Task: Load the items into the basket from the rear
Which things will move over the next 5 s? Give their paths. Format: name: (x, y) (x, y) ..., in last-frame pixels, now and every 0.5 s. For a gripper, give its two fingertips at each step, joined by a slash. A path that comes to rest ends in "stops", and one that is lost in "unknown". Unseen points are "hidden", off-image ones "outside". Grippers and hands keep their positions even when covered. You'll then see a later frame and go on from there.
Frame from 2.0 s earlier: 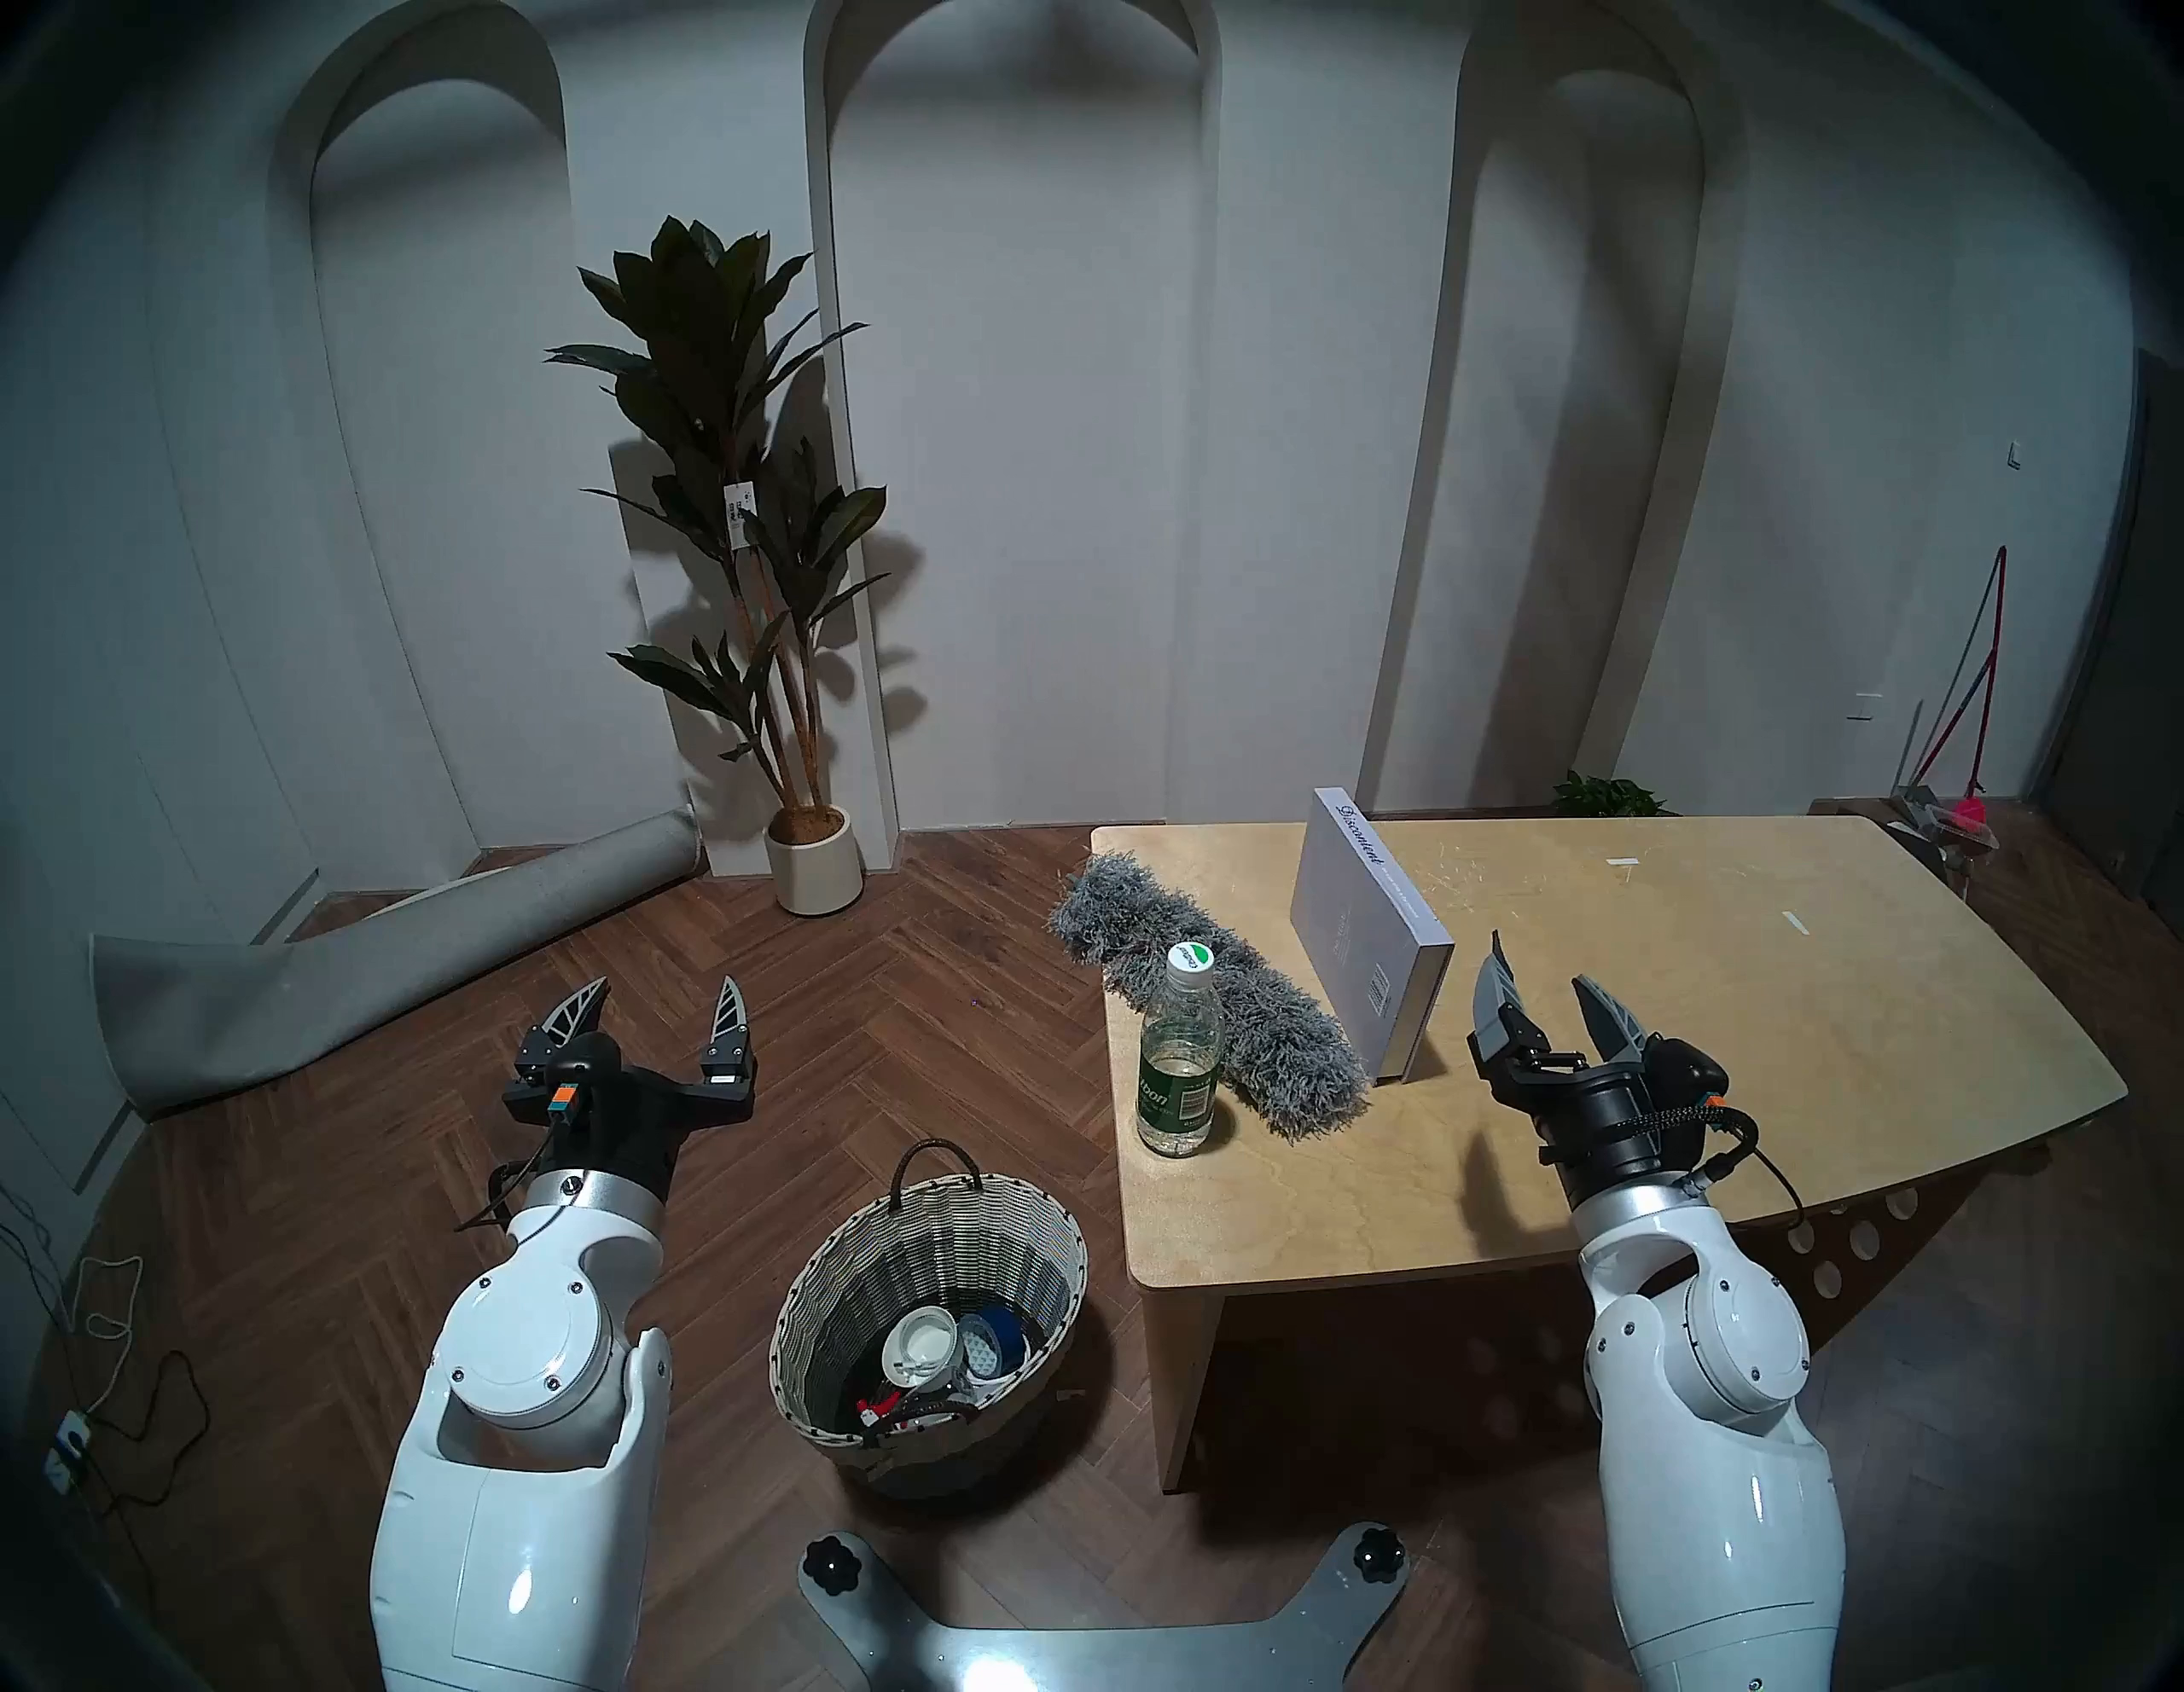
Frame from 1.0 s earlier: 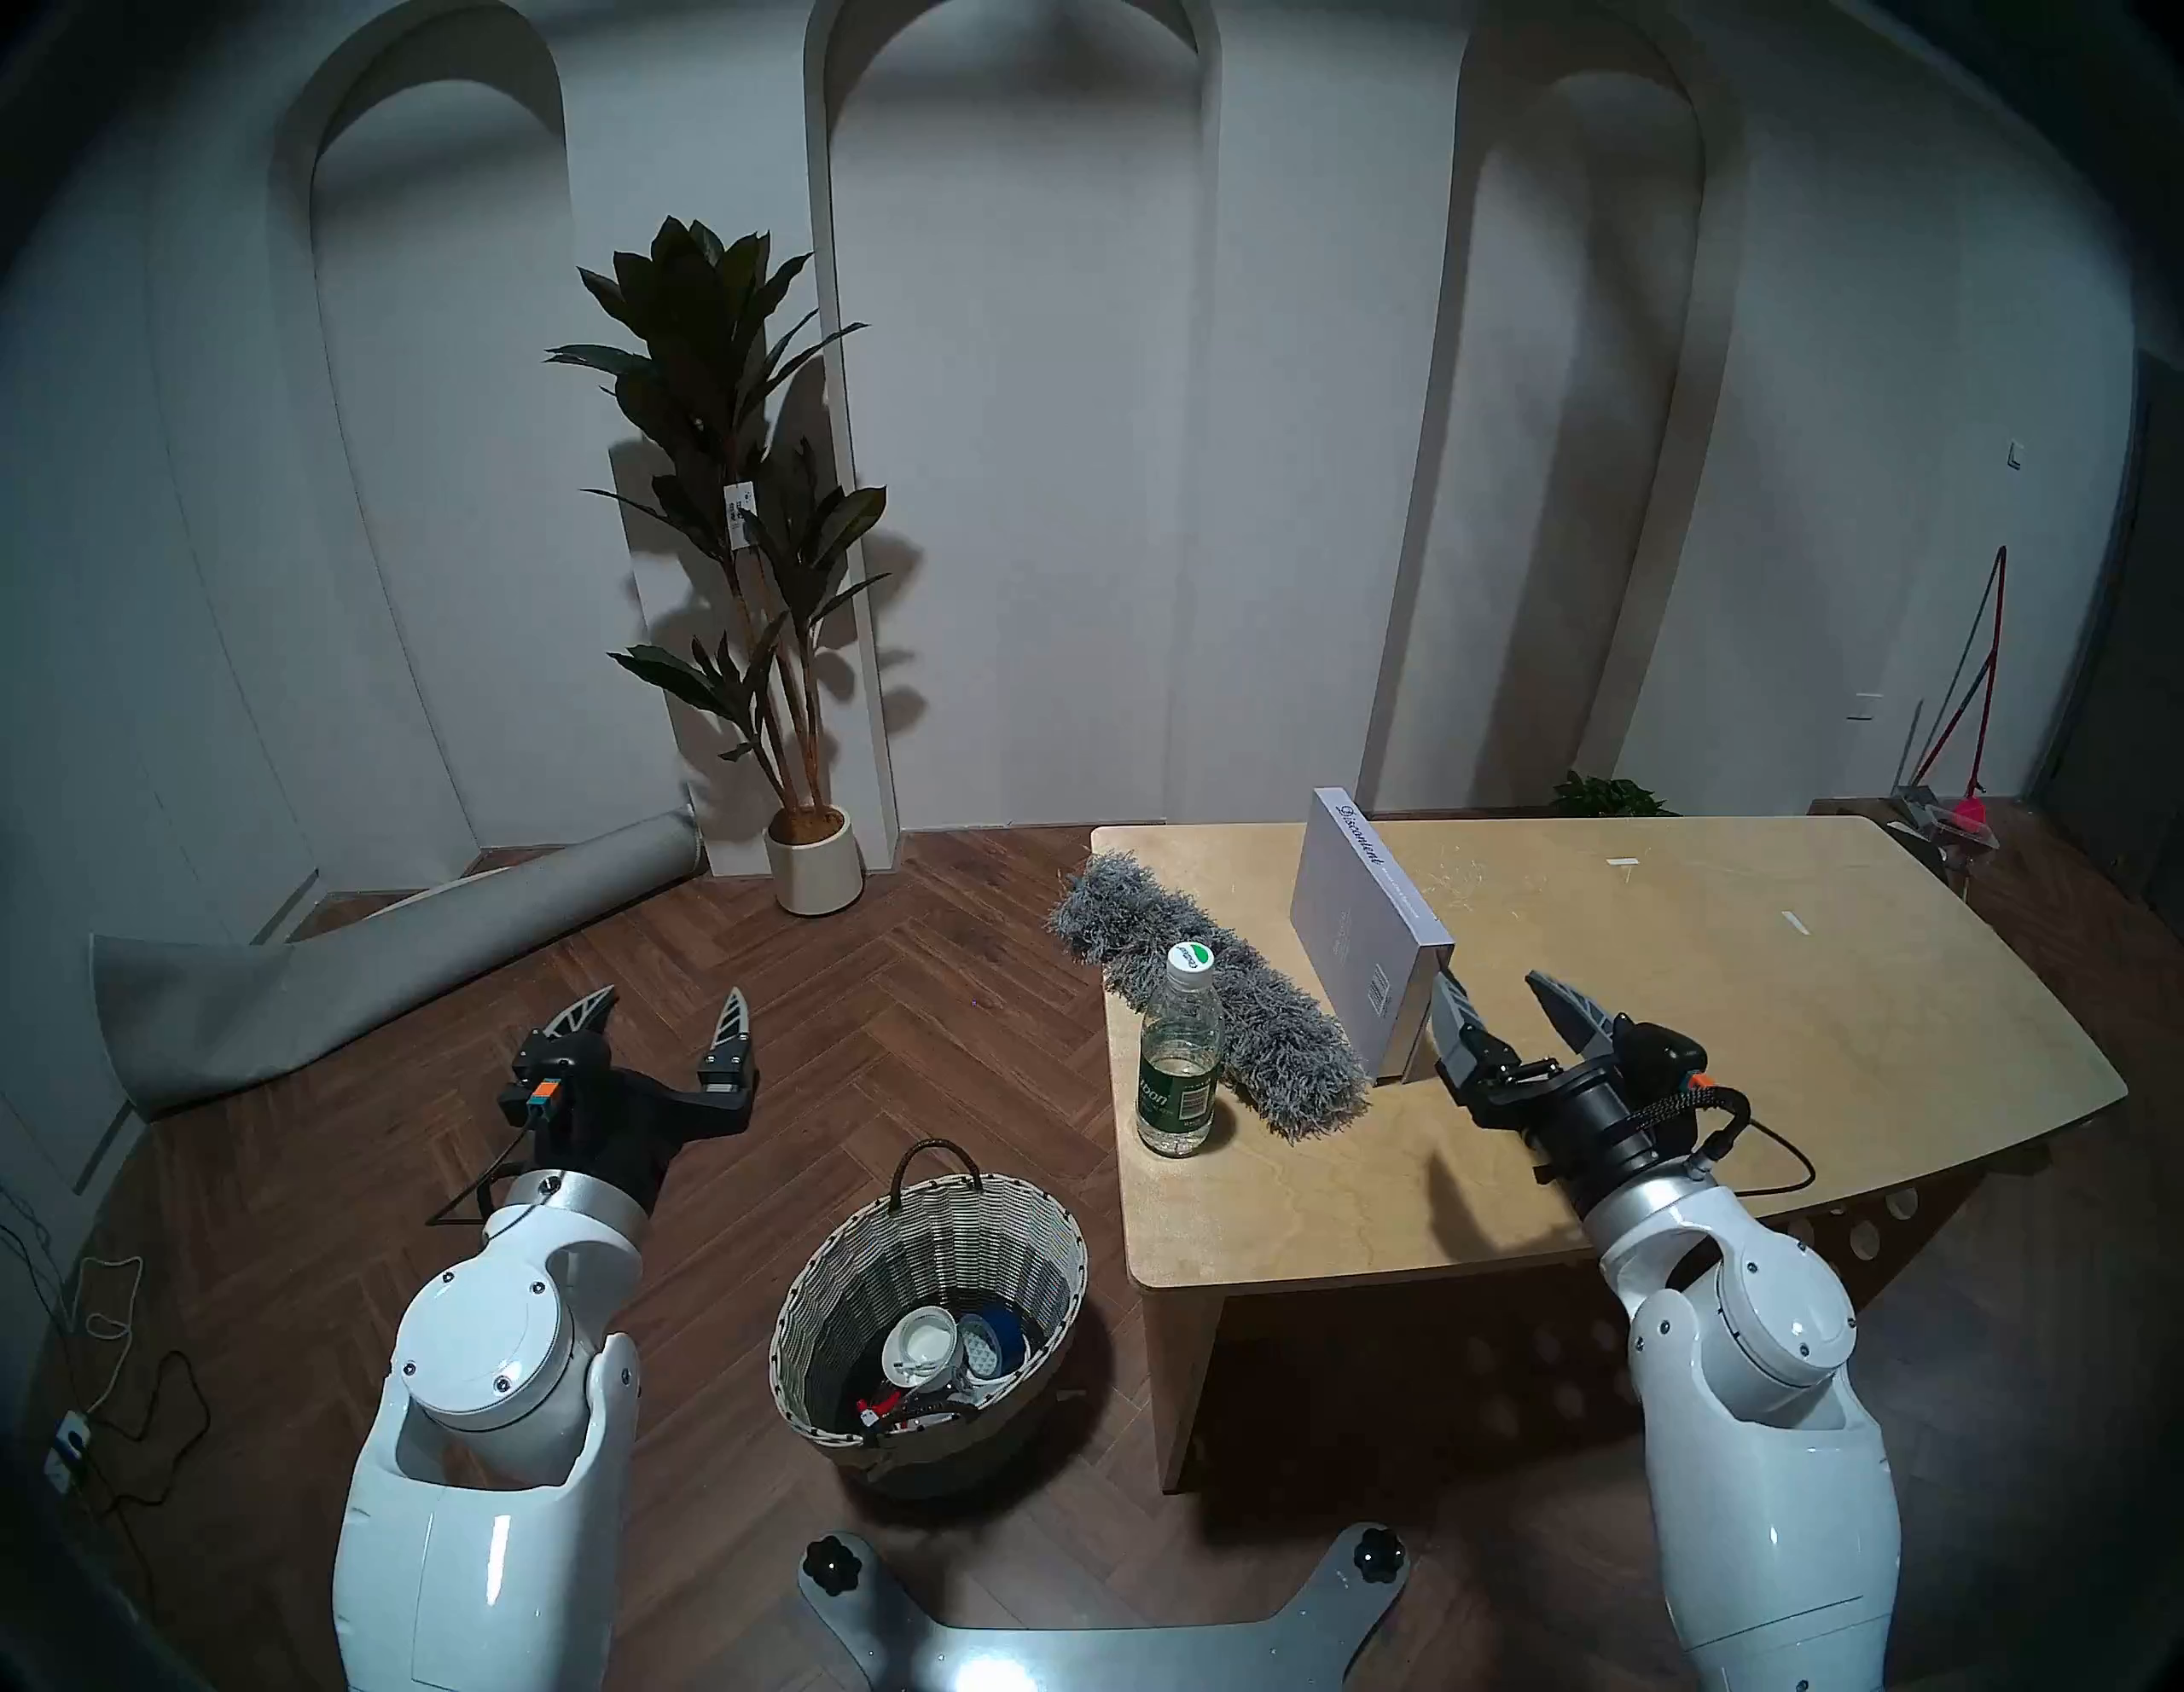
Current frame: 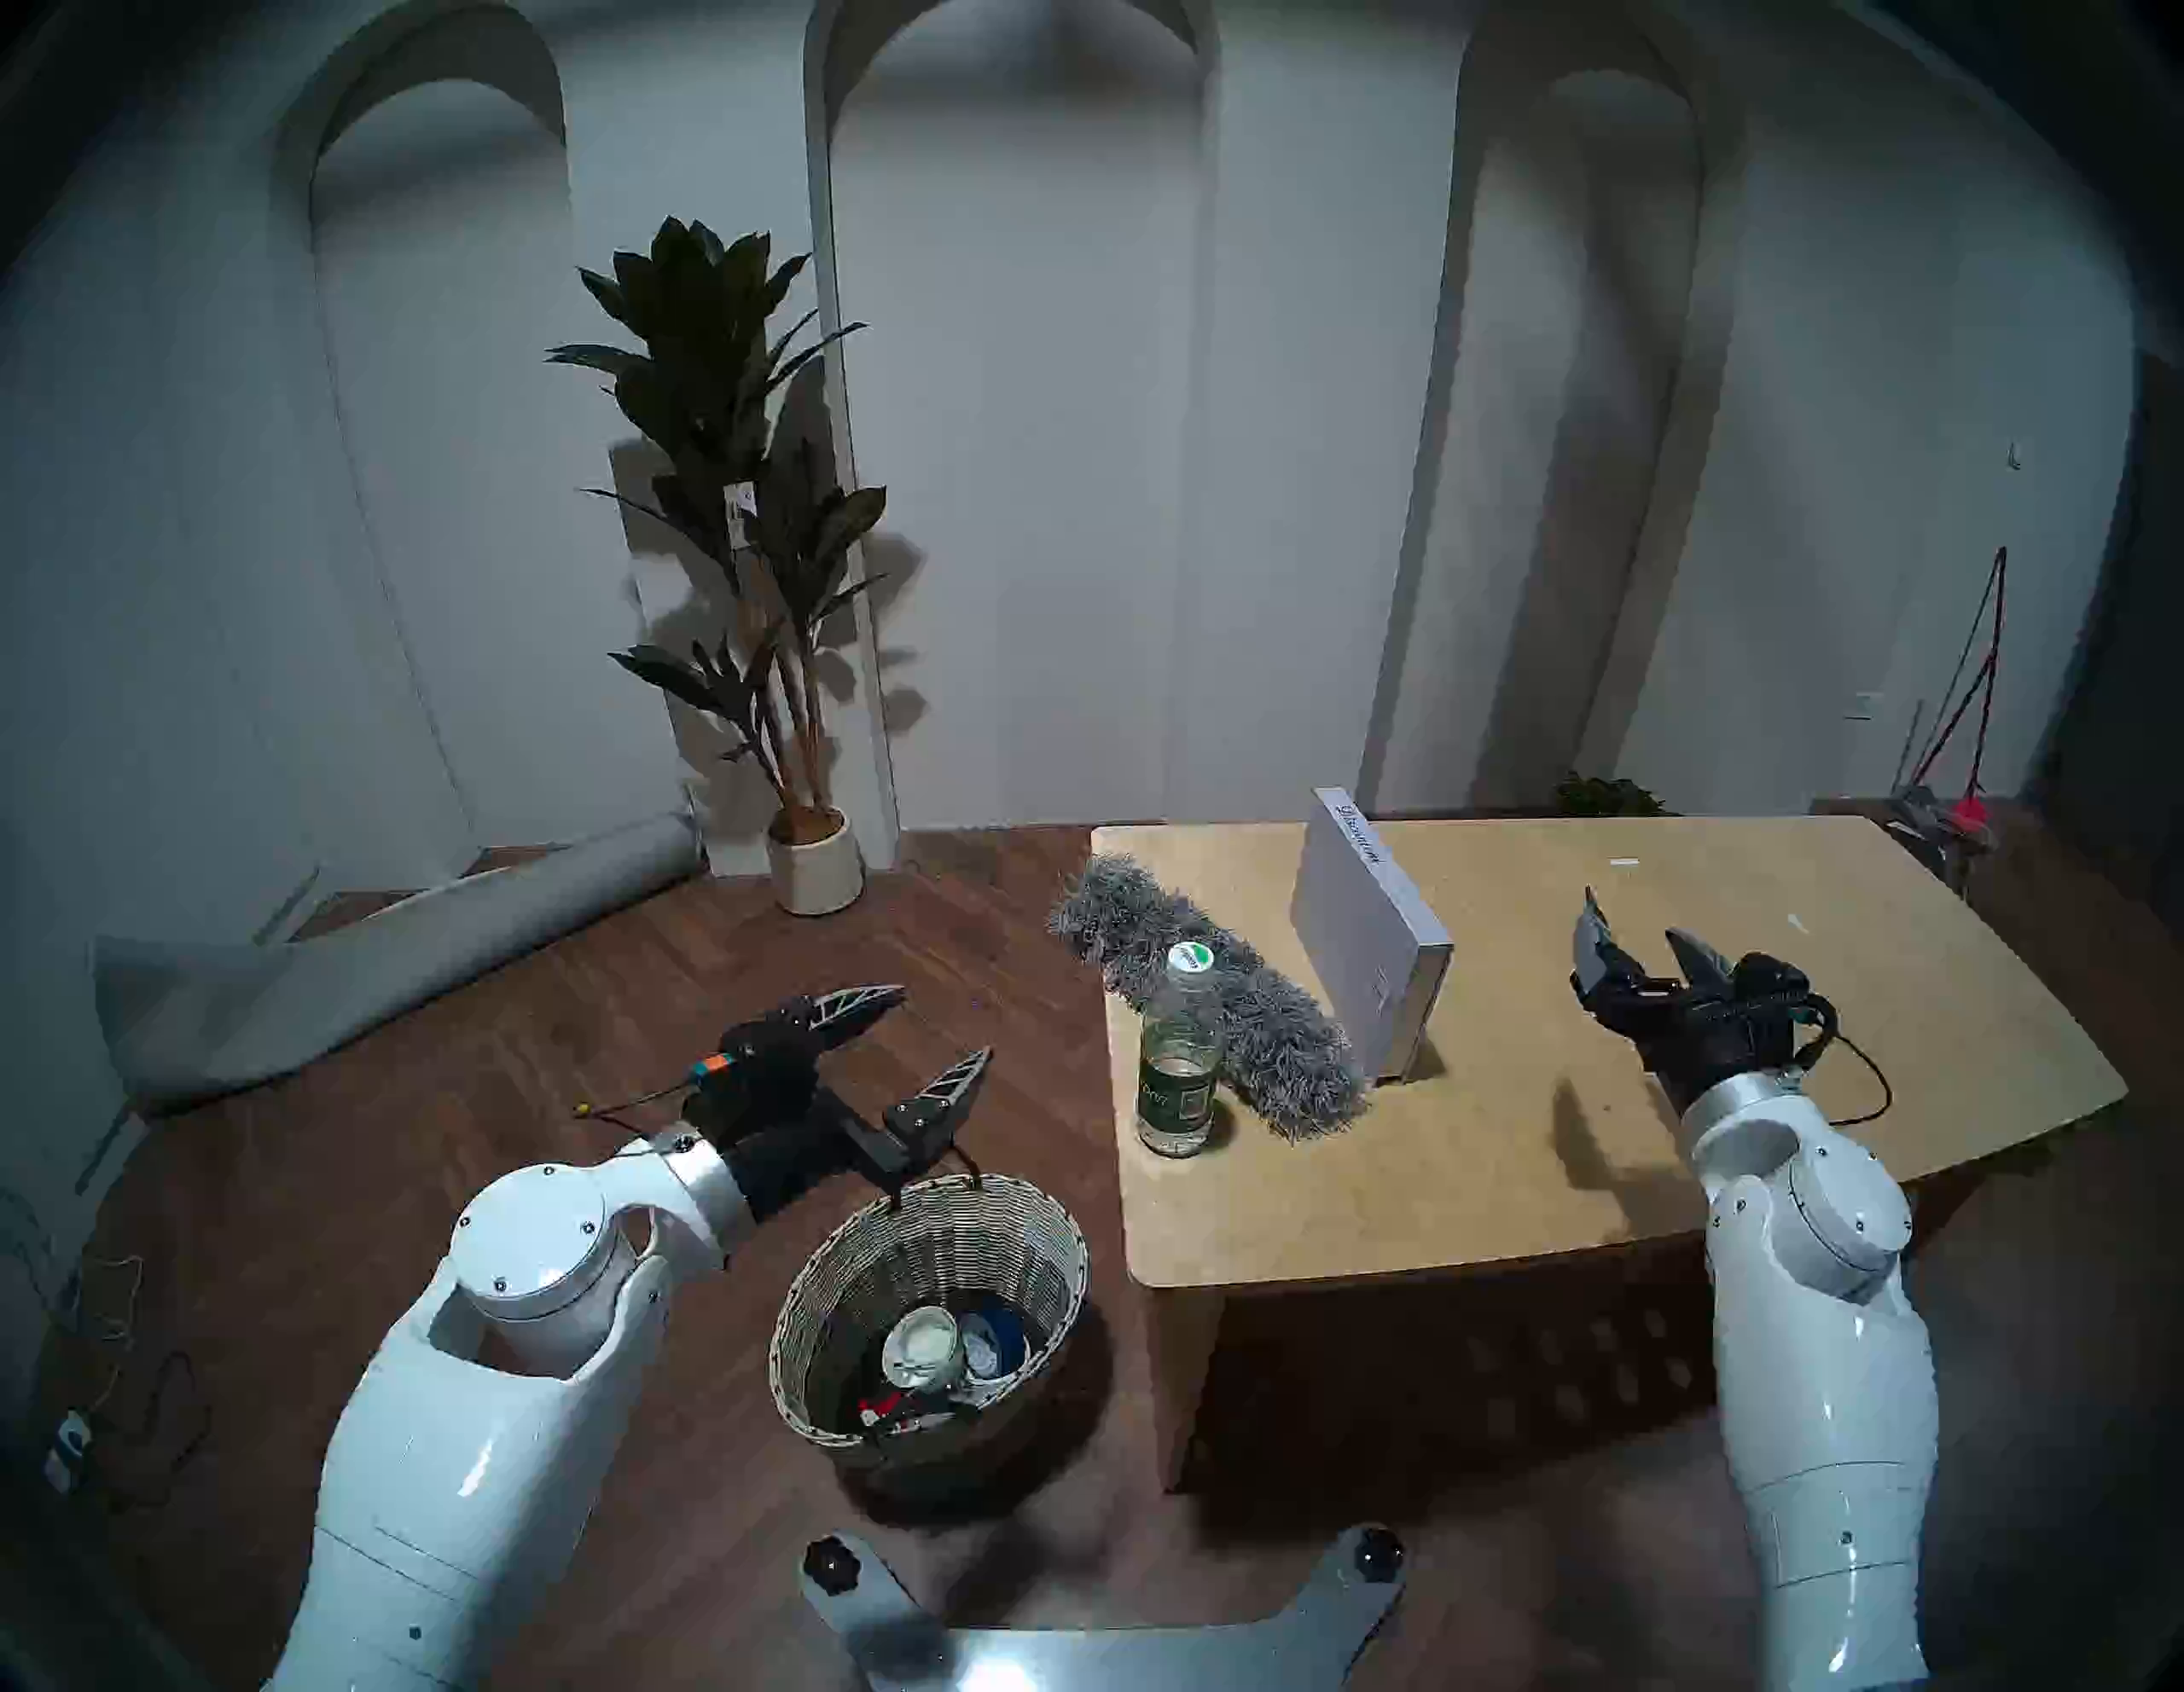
clear bottle with green label: (1181, 1051) (1181, 1051) (1181, 1051) (1181, 1051) (1181, 1051) (1181, 1051) (1183, 1052) (1185, 1053) (1149, 1044) (1017, 1035) (935, 1061)
robot's left gripper: (901, 991)/(981, 1046) (968, 989)/(1039, 1048) (1031, 1001)/(1092, 1068) (1075, 991)/(1131, 1061) (1117, 996)/(1161, 1076) (1131, 975)/(1181, 1046) (1179, 976)/(1228, 1049) (1213, 985)/(1234, 1015) (1183, 972)/(1206, 1001) (1030, 963)/(1054, 985) (946, 985)/(971, 1002)
robot's right gripper: (1664, 933)/(1581, 915) (1714, 896)/(1632, 872) (1730, 864)/(1647, 841) (1742, 854)/(1658, 832) (1752, 856)/(1668, 834) (1759, 860)/(1676, 836) (1777, 862)/(1694, 837) (1813, 868)/(1730, 838) (1818, 868)/(1736, 837) (1749, 852)/(1667, 827) (1699, 833)/(1614, 813)

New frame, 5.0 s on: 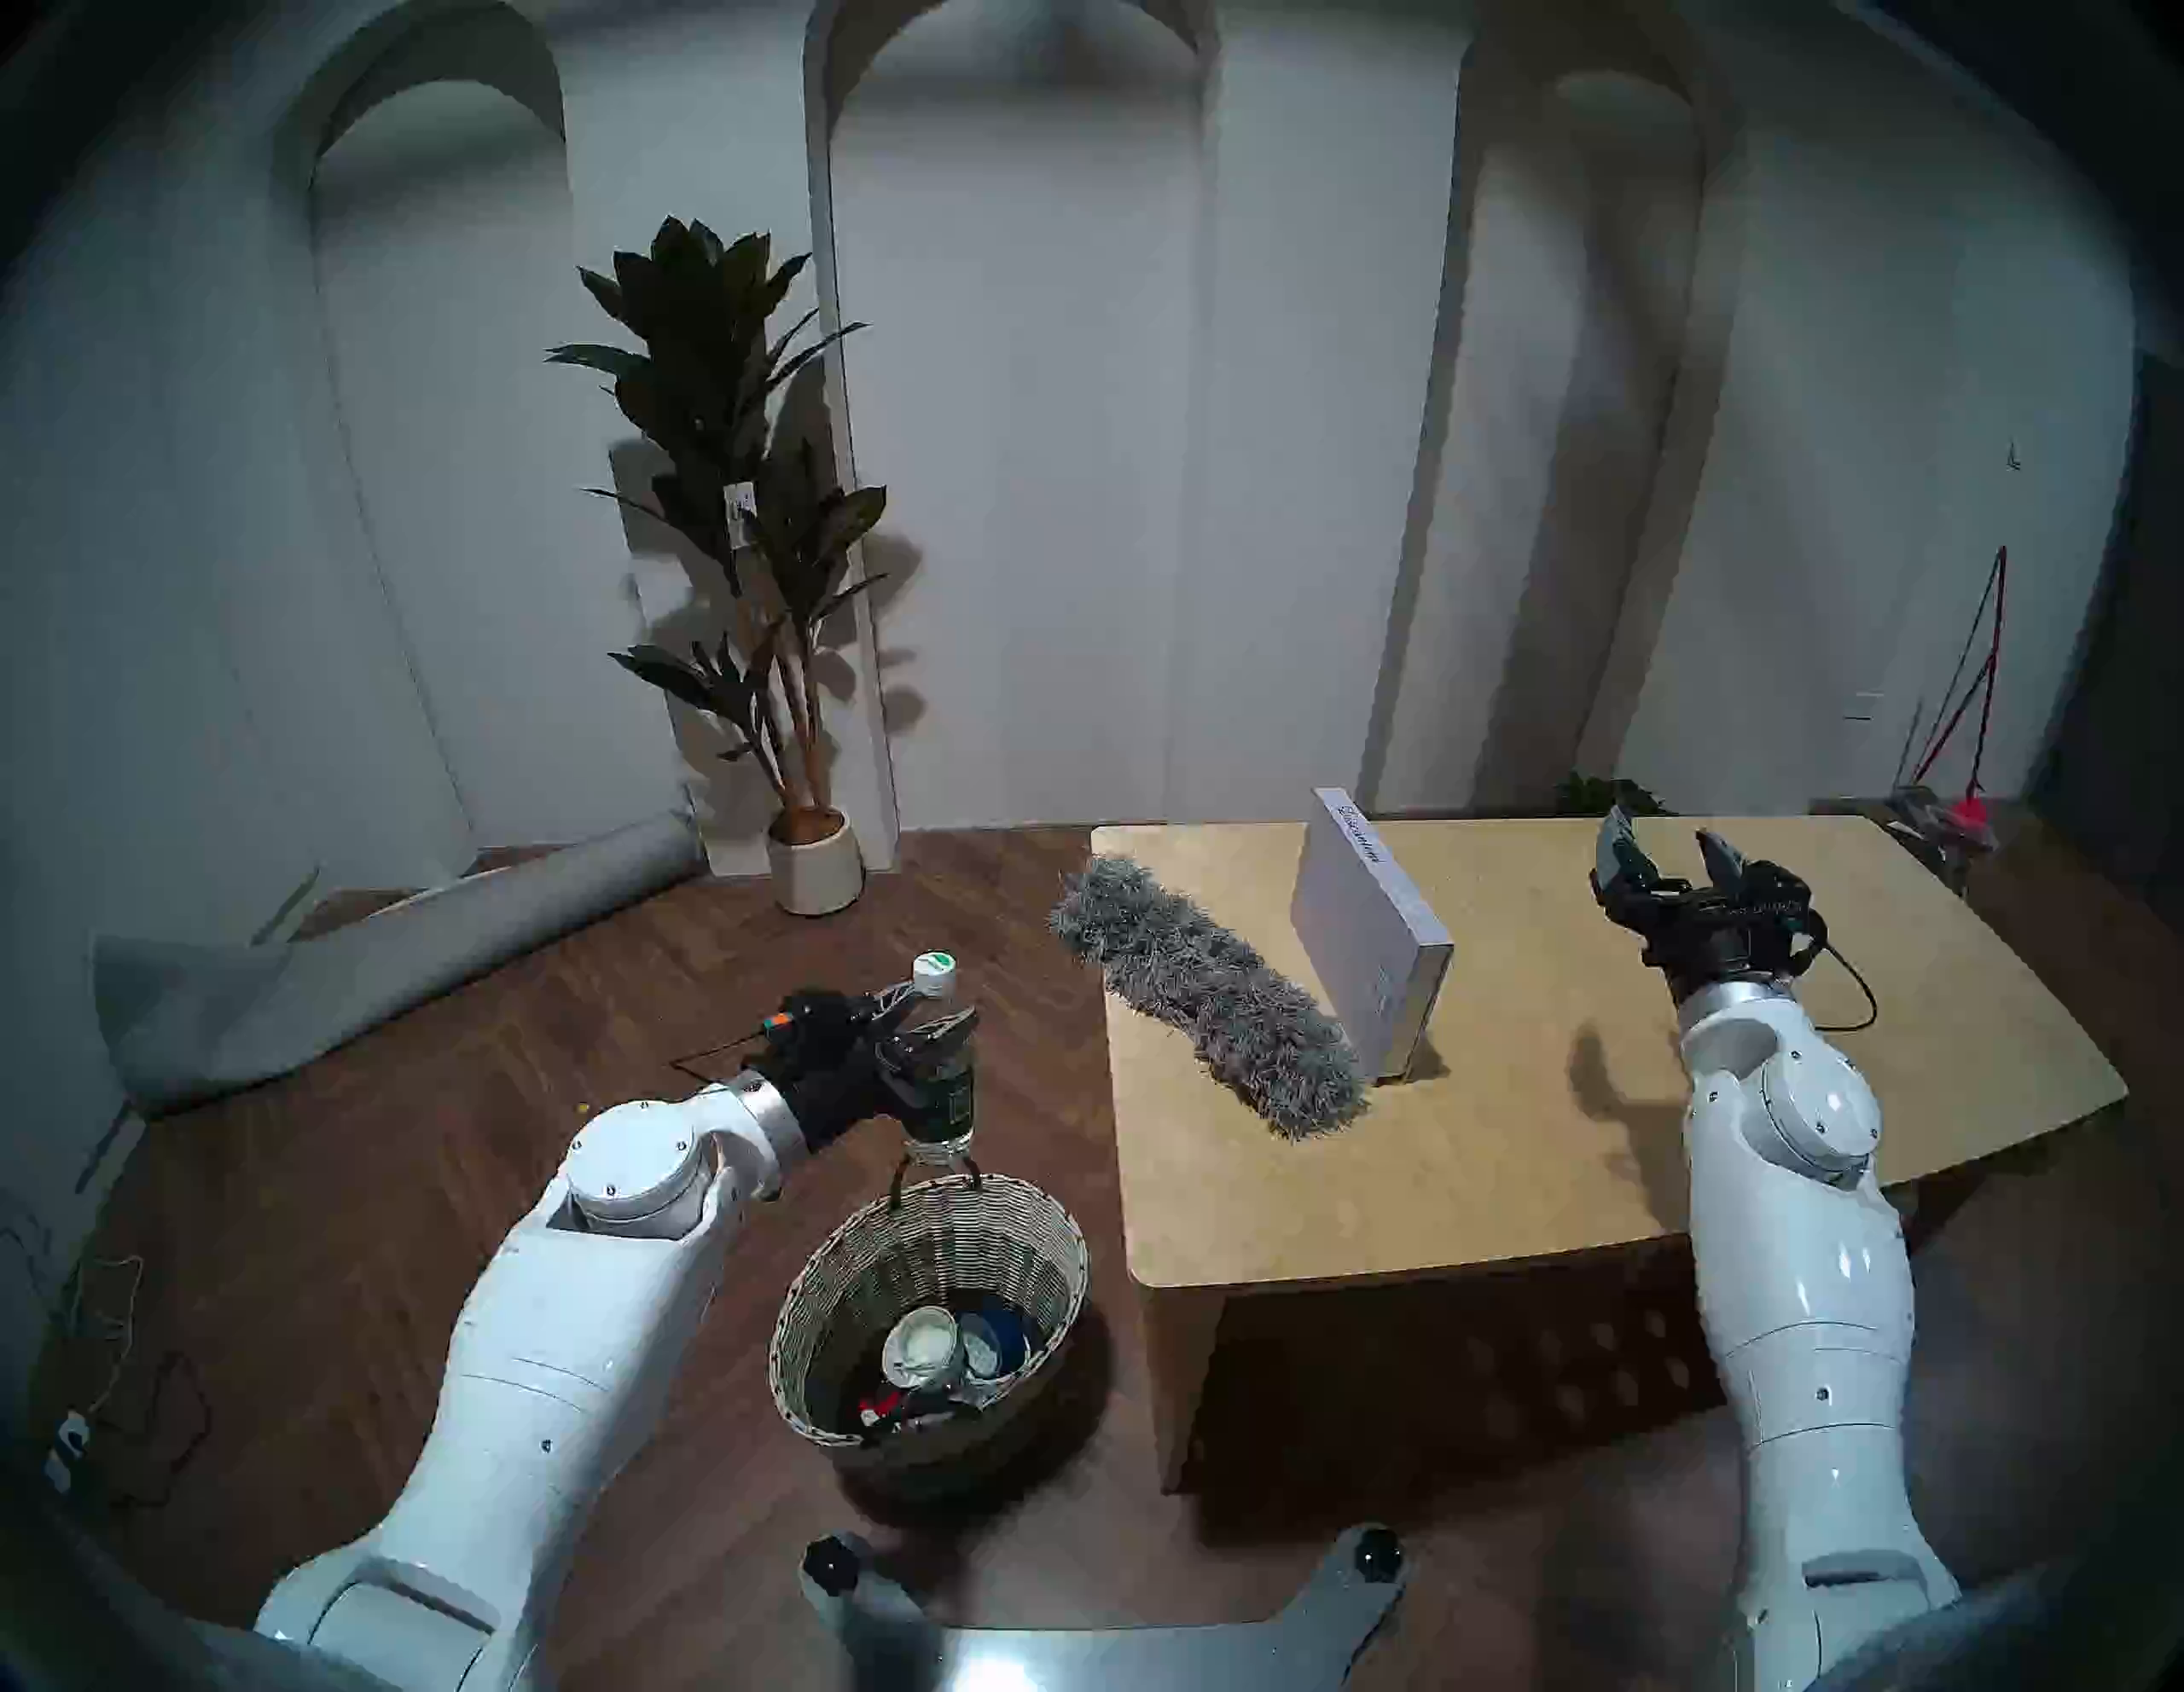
clear bottle with green label: (935, 1061) (915, 1071) (897, 1092) (976, 1334) stops
robot's left gripper: (946, 985)/(971, 1002) (919, 997)/(944, 1010) (905, 1017)/(930, 1030) (902, 985)/(971, 1027) (821, 931)/(900, 958) (667, 918)/(758, 927) (597, 941)/(696, 942) (567, 956)/(673, 952) (556, 970)/(667, 962) (544, 993)/(658, 982) (535, 999)/(649, 986)
robot's right gripper: (1699, 833)/(1614, 813) (1708, 826)/(1622, 805) (1707, 827)/(1619, 806) (1698, 822)/(1610, 802) (1686, 811)/(1597, 793) (1622, 854)/(1530, 848) (1565, 885)/(1473, 879) (1516, 916)/(1427, 907) (1507, 886)/(1418, 876) (1479, 881)/(1390, 874) (1440, 913)/(1352, 908)

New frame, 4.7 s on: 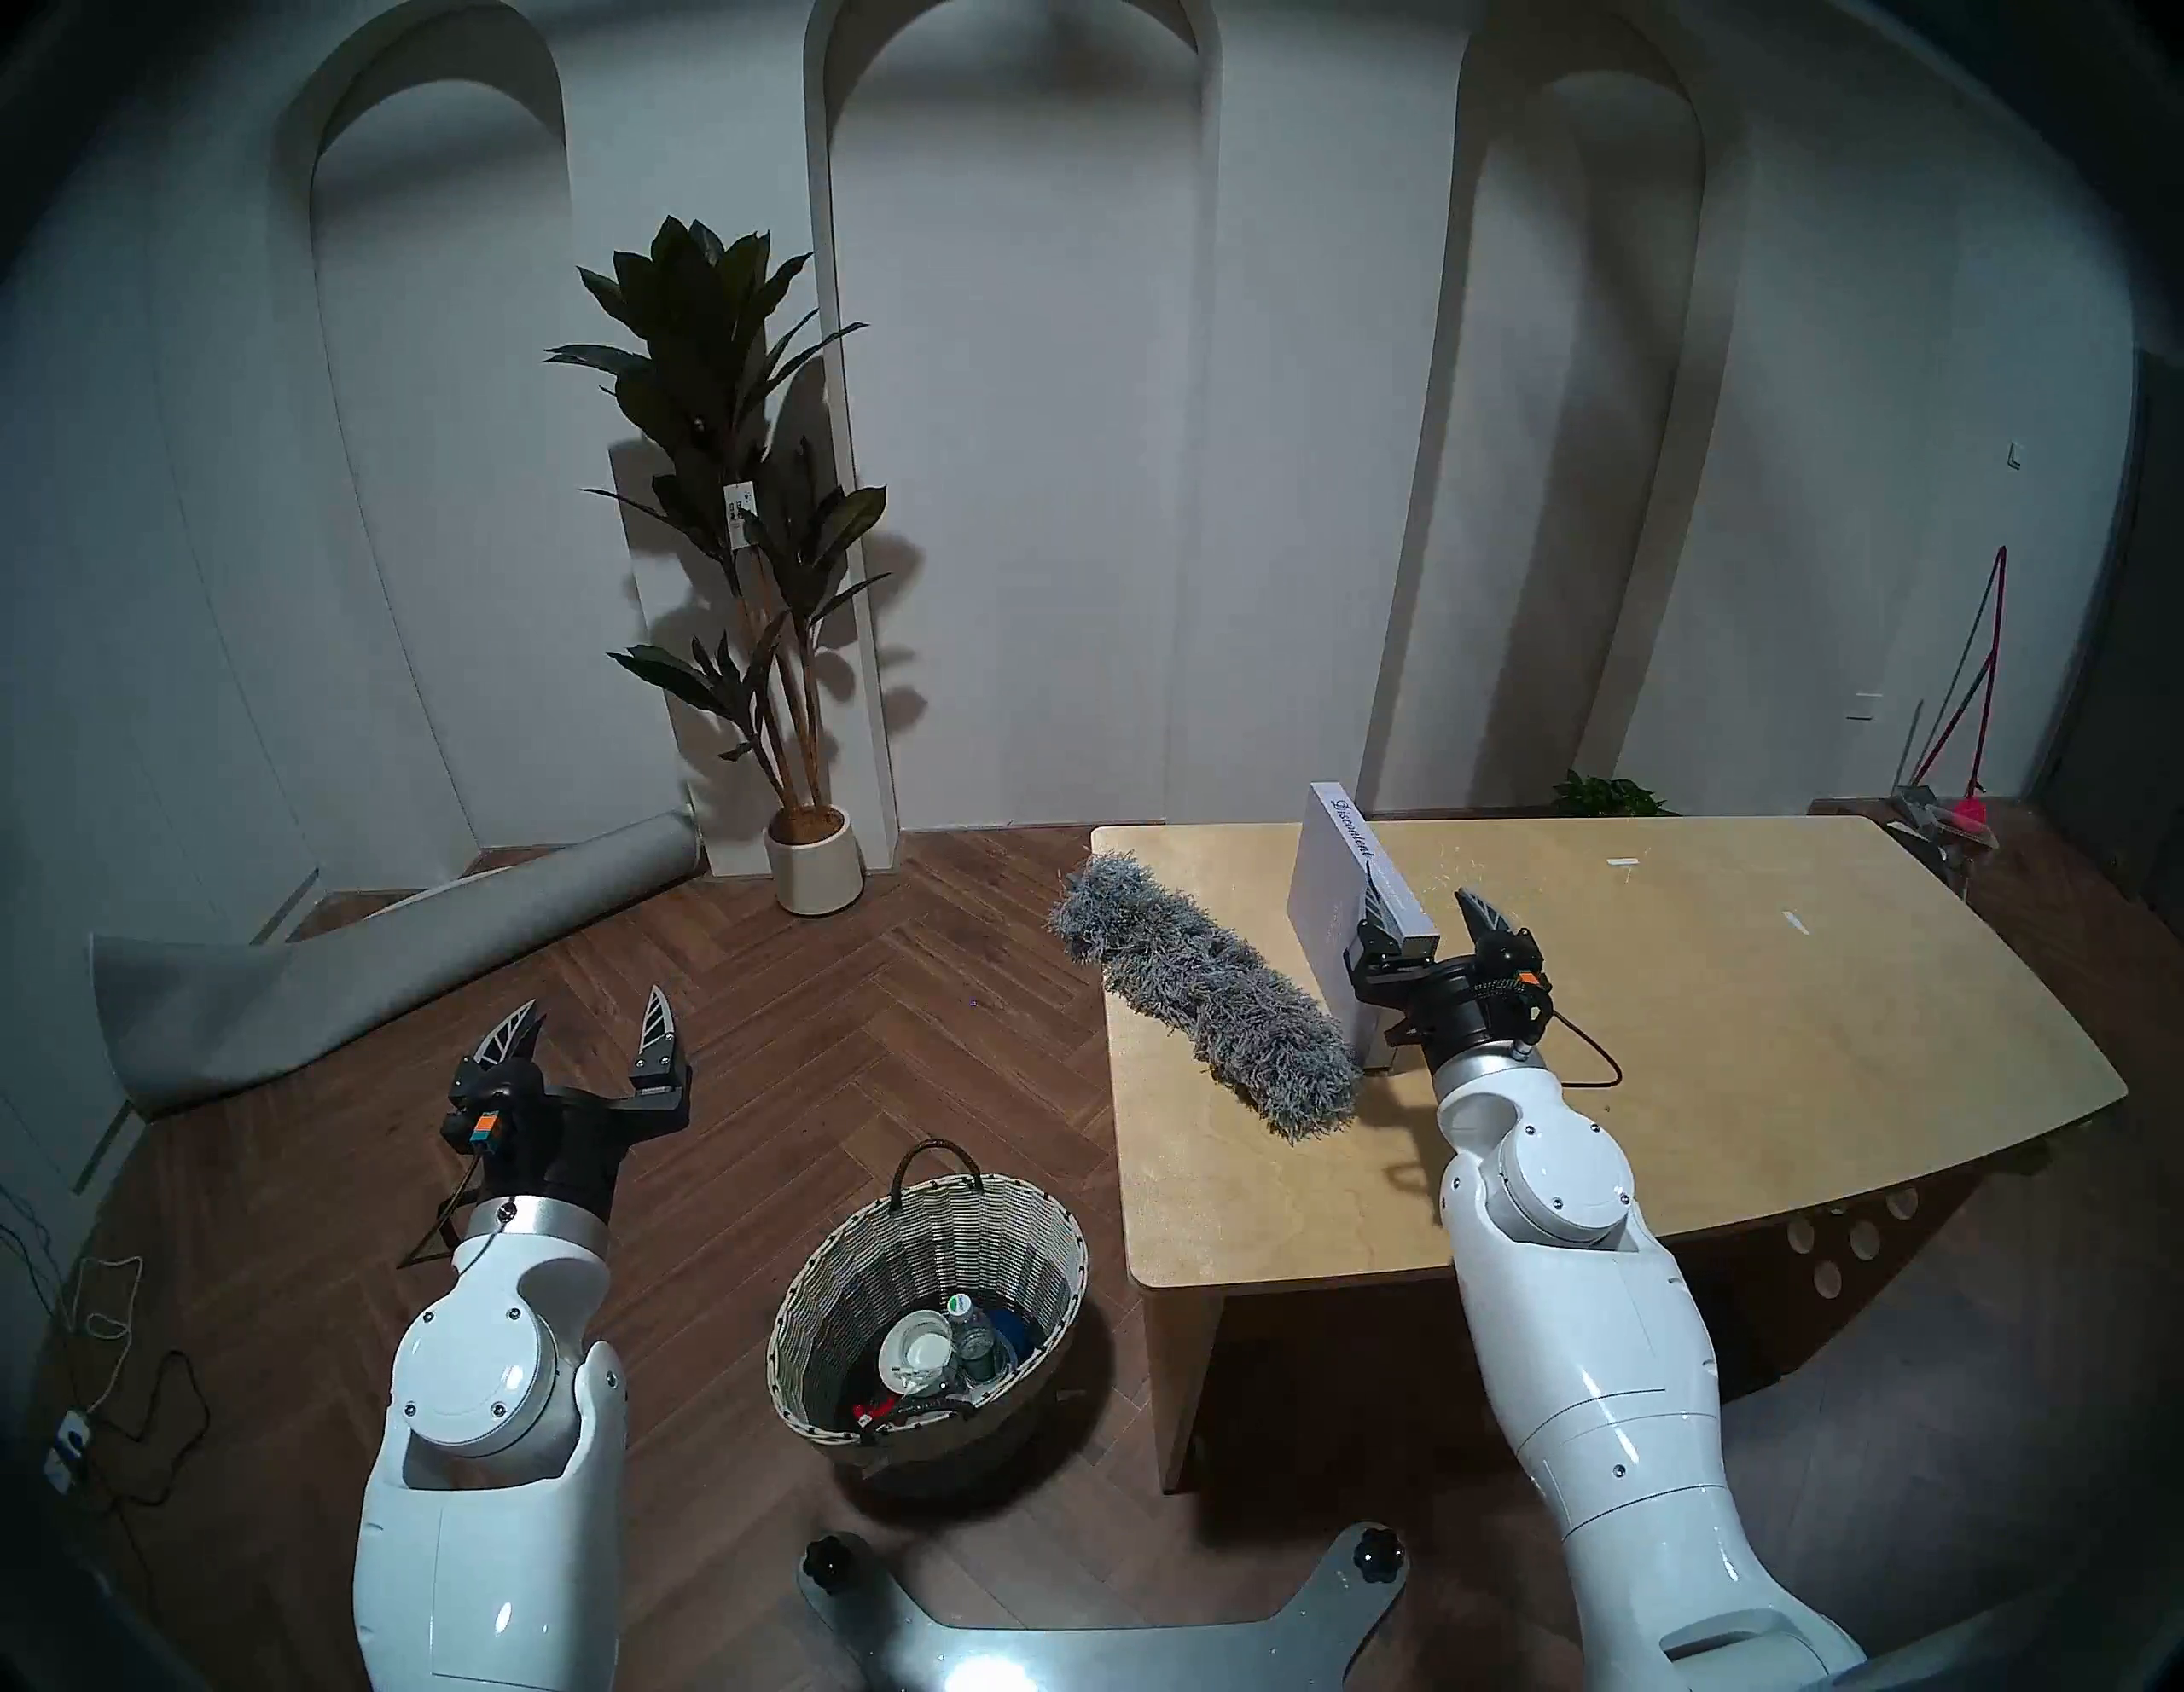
flat white box: (1358, 925) (1372, 890) (1385, 856) (1371, 806) (1237, 732) (1089, 835) (1012, 948) (969, 979) (964, 974) (1009, 1240) (1029, 1293)
robot's left gripper: (539, 1001)/(652, 989) (532, 995)/(646, 983) (530, 991)/(644, 980) (504, 988)/(619, 973) (389, 998)/(505, 971) (278, 1041)/(393, 1001) (251, 1041)/(365, 998) (249, 1036)/(363, 993) (257, 1036)/(372, 996) (250, 1038)/(365, 998) (267, 1025)/(385, 988)
robot's right gripper: (1456, 892)/(1368, 886) (1429, 919)/(1342, 914) (1414, 914)/(1357, 911) (1431, 807)/(1395, 804) (1292, 727)/(1256, 726) (1141, 828)/(1105, 827) (1062, 940)/(1026, 942) (1014, 972)/(978, 975) (1008, 964)/(972, 968) (1031, 974)/(935, 987) (1082, 877)/(985, 872)

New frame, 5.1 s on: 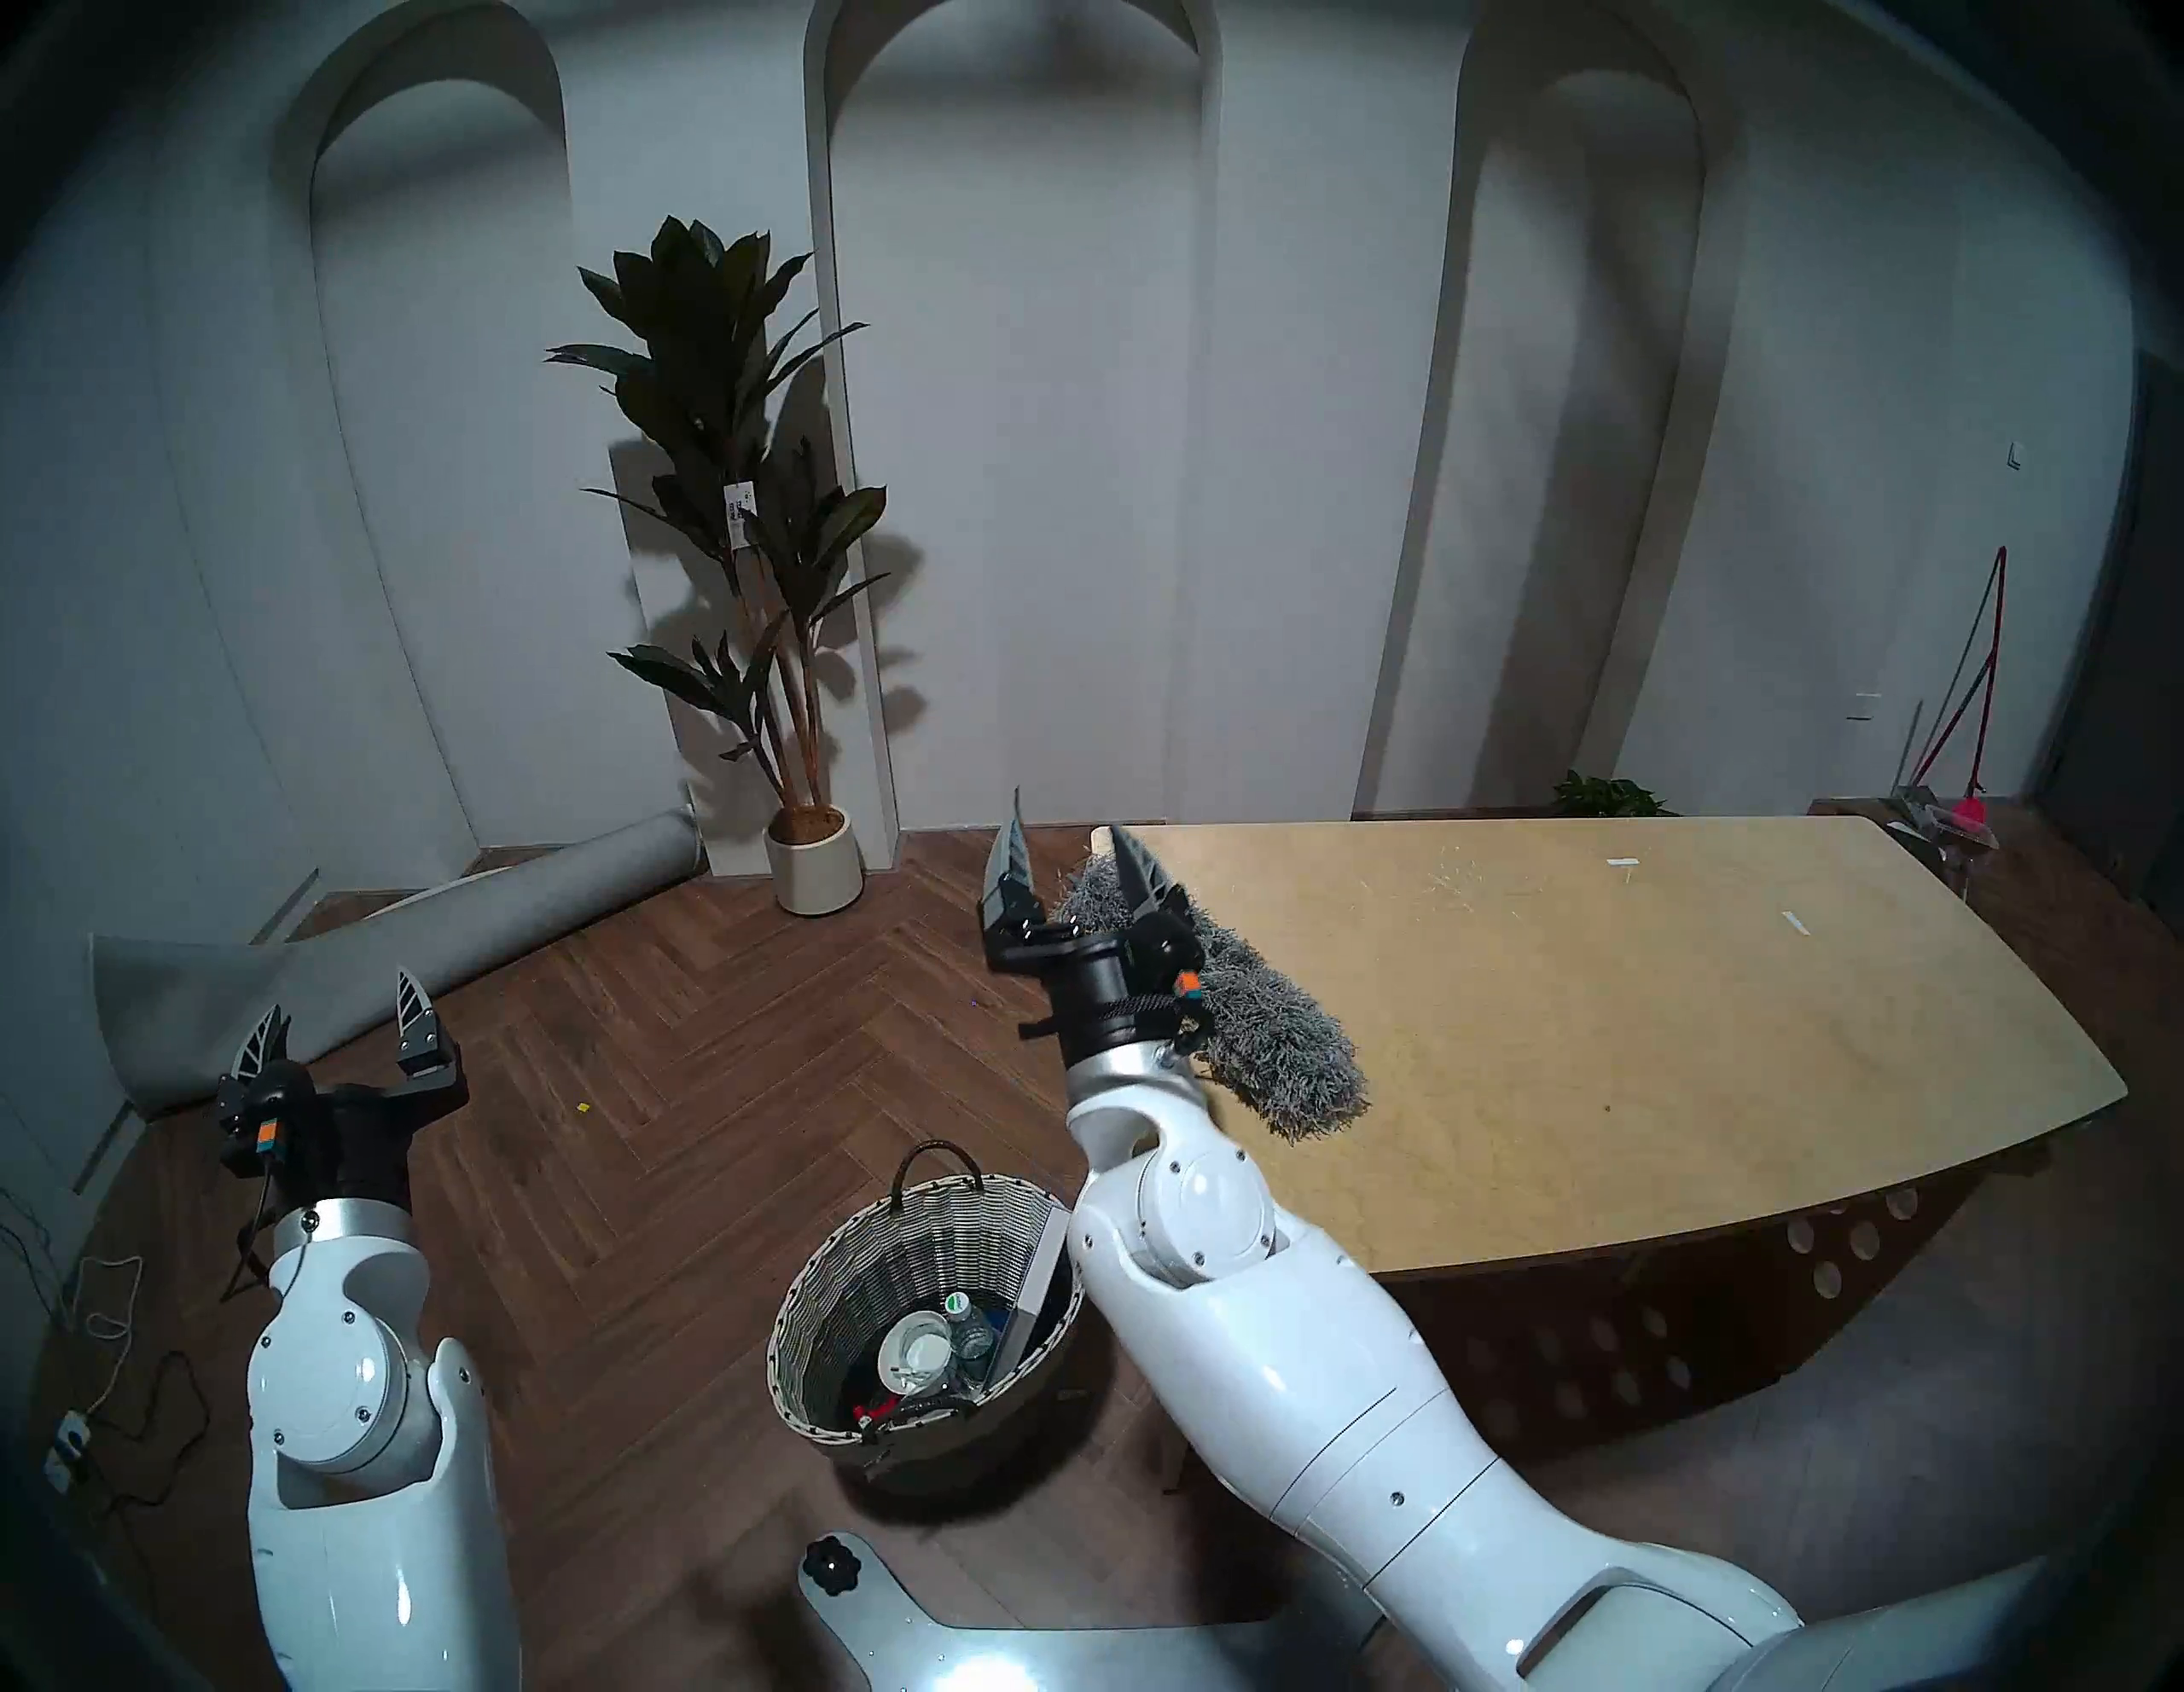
robot's left gripper: (273, 1006)/(392, 971) (422, 882)/(546, 861) (670, 821)/(785, 817) (827, 863)/(928, 854) (954, 892)/(1049, 885) (1043, 931)/(1136, 934) (1095, 933)/(1186, 943) (1150, 923)/(1236, 931) (1175, 937)/(1251, 944) (1160, 961)/(1228, 970) (1173, 990)/(1234, 1000)
robot's right gripper: (1109, 835)/(1013, 824) (1397, 668)/(1306, 637) (1680, 678)/(1594, 635) (1849, 681)/(1763, 638) (1895, 661)/(1809, 621) (1921, 629)/(1836, 590) (1936, 631)/(1854, 591) (1964, 631)/(1887, 587) (1987, 629)/(1918, 582) (1995, 635)/(1930, 586) (1999, 643)/(1937, 595)

